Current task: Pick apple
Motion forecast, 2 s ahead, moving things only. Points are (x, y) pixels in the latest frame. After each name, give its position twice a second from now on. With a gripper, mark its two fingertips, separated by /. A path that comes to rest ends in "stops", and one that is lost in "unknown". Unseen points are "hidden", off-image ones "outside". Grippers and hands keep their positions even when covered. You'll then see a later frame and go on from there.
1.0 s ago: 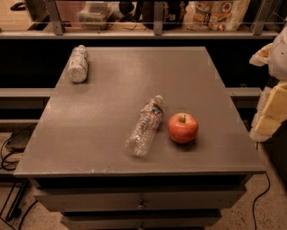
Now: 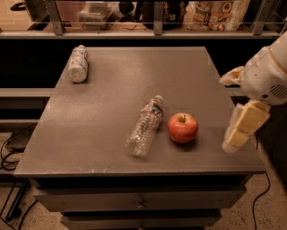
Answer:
red apple: (183, 128) (183, 128) (183, 128) (184, 122) (185, 115)
robot gripper: (221, 81)/(228, 149) (201, 95)/(204, 157) (188, 106)/(185, 162) (184, 105)/(181, 146) (180, 103)/(177, 130)

